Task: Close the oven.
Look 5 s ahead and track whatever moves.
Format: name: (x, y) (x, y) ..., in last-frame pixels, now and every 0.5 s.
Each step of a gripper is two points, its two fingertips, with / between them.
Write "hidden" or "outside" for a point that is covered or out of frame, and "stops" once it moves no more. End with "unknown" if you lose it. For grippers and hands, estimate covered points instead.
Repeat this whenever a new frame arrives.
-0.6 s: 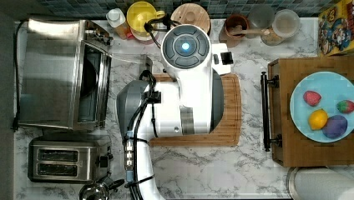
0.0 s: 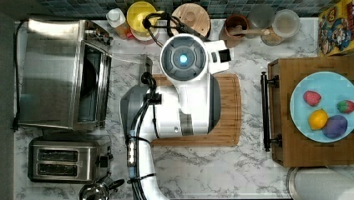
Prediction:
gripper: (193, 69)/(188, 66) (177, 86)/(172, 84) (178, 98)/(174, 97) (170, 106)/(167, 105) (171, 98)/(168, 97) (168, 100)/(165, 99) (161, 97)/(157, 97) (153, 91)/(150, 91) (150, 94)/(147, 93) stops

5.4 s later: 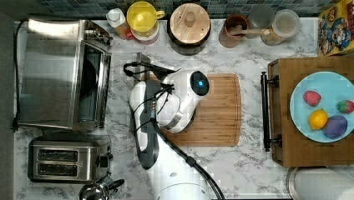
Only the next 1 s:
glass oven door with metal handle: (126, 92) (117, 90) (100, 88)
gripper: (146, 94)/(142, 93) (131, 91)/(126, 90) (104, 85)/(98, 85)

